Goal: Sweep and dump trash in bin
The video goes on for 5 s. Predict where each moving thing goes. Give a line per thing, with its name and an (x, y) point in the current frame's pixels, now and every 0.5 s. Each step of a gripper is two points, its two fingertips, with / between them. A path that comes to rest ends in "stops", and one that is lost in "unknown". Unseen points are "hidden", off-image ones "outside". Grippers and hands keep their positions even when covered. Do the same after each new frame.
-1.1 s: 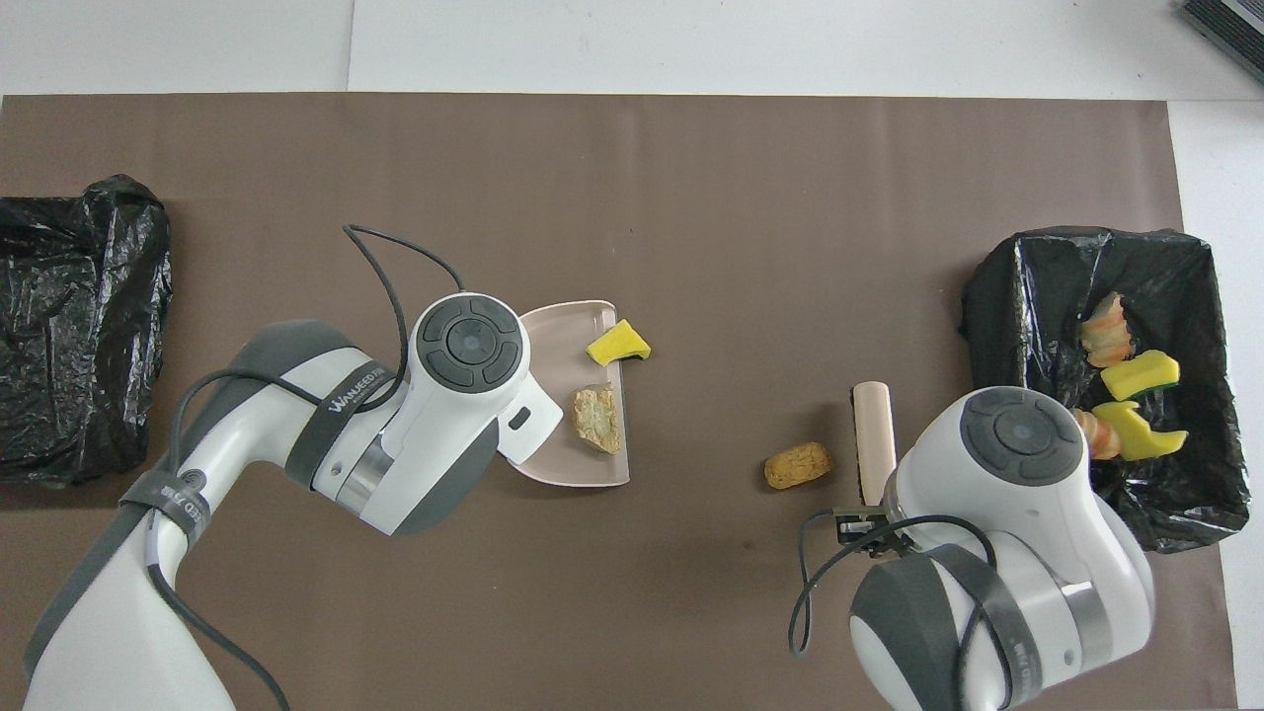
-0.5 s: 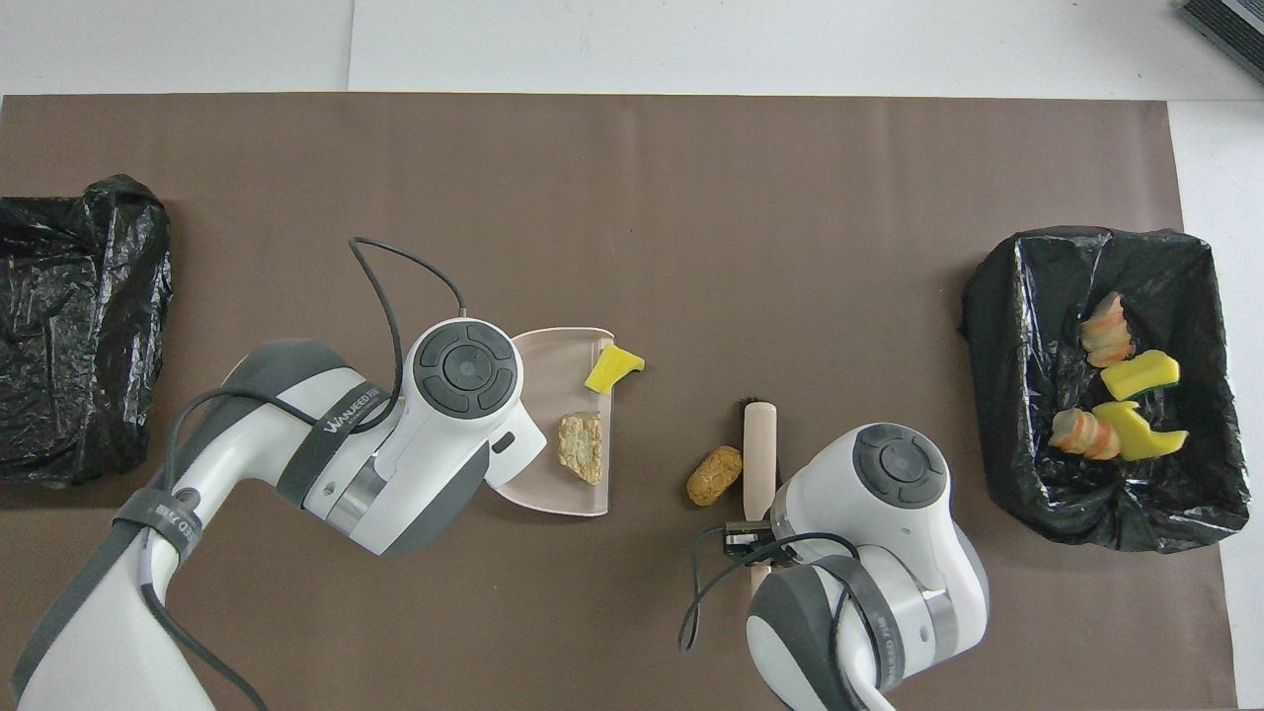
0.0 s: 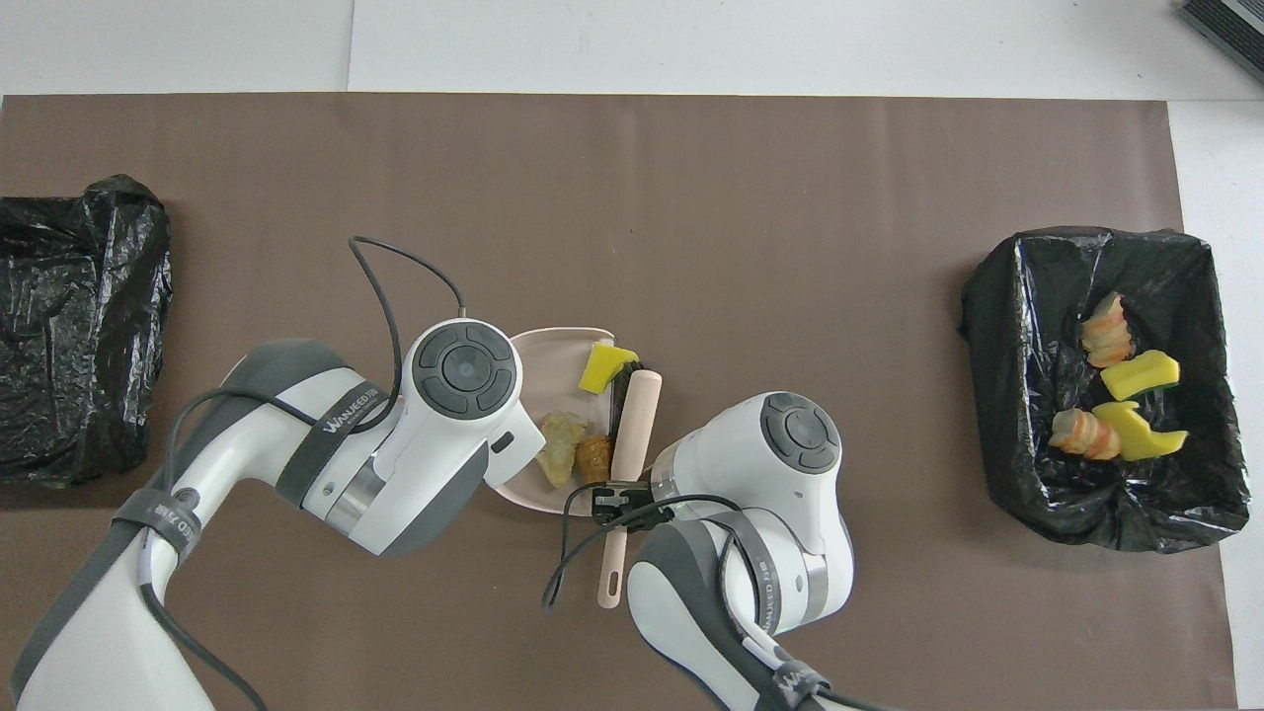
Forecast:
beige dustpan: (523, 421) (514, 417) (474, 396) (354, 351) (147, 323) (16, 328) hidden hidden (2, 253) (66, 269) (270, 286)
beige hand brush: (628, 486) (608, 471) (652, 480) hidden hidden hidden hidden hidden hidden (636, 585) (636, 585)
yellow sponge scrap: (606, 365) (589, 360) (550, 337) (429, 287) (190, 261) (4, 277) hidden (4, 312) (3, 319) hidden hidden
pale bread chunk: (559, 446) (519, 438) (479, 420) (362, 383) (227, 359) hidden hidden hidden hidden hidden hidden
brown nugget: (594, 458) (534, 472) (503, 454) (392, 416) (171, 397) (6, 405) hidden (2, 431) stops
robot's left gripper: (451, 422)/(453, 397) (445, 422)/(446, 396) (412, 408)/(414, 383) (290, 365)/(291, 338) (3, 355)/outside outside outside outside outside outside (252, 312)/(239, 287)
robot's right gripper: (623, 525)/(604, 523) (572, 507)/(553, 503) (693, 521)/(672, 523) (704, 504)/(683, 509) (613, 583)/(591, 582) (625, 616)/(603, 616) (644, 631)/(623, 631) (648, 626)/(622, 626) (671, 618)/(595, 621) (677, 558)/(597, 555) (778, 460)/(695, 453)

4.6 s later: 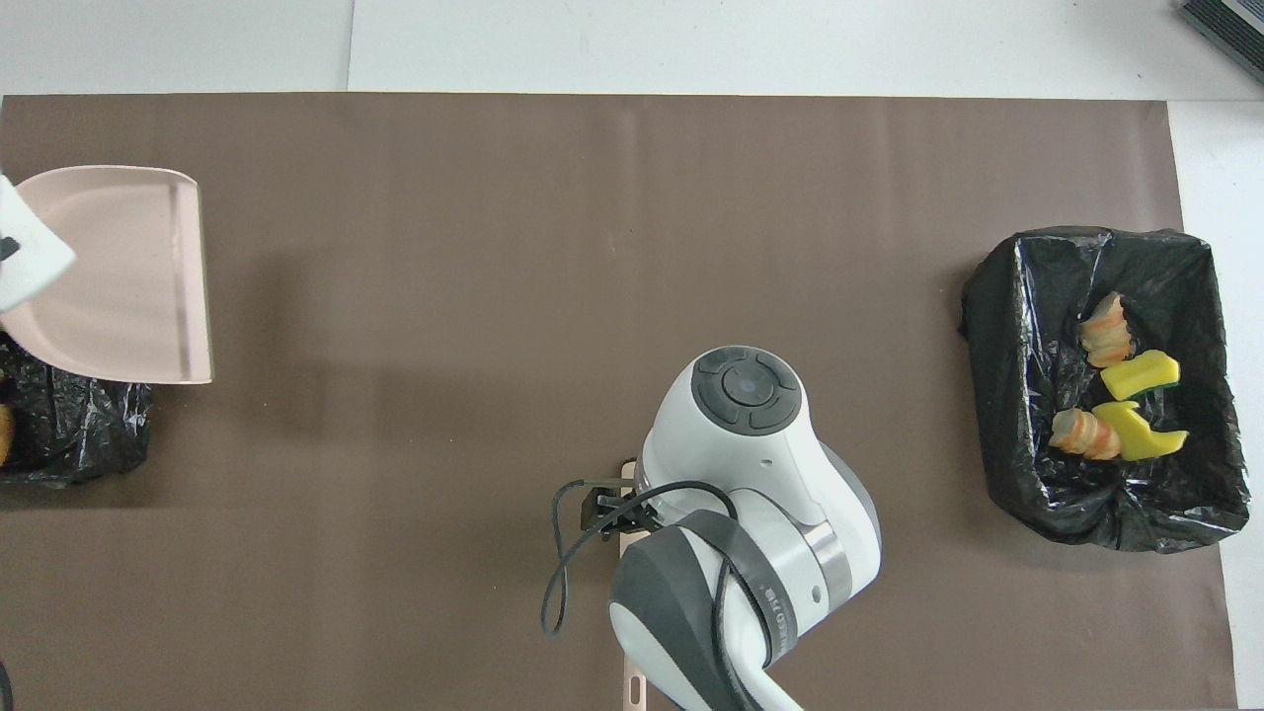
beige dustpan: (91, 275) (315, 289) (512, 299) (609, 296) (641, 302) (646, 311) stops
robot's left gripper: outside (296, 321)/(280, 298) (461, 362)/(437, 349) (582, 353)/(556, 346) (643, 356)/(618, 353) (654, 358)/(620, 354) (605, 309)/(524, 310) (367, 333)/(268, 330) (161, 362)/(36, 348) (86, 342)/outside (86, 341)/outside
robot's right gripper: (689, 537)/(609, 532) (807, 442)/(723, 433) (955, 382)/(861, 369) (1135, 354)/(1029, 347) (1210, 350)/(1105, 347) stops

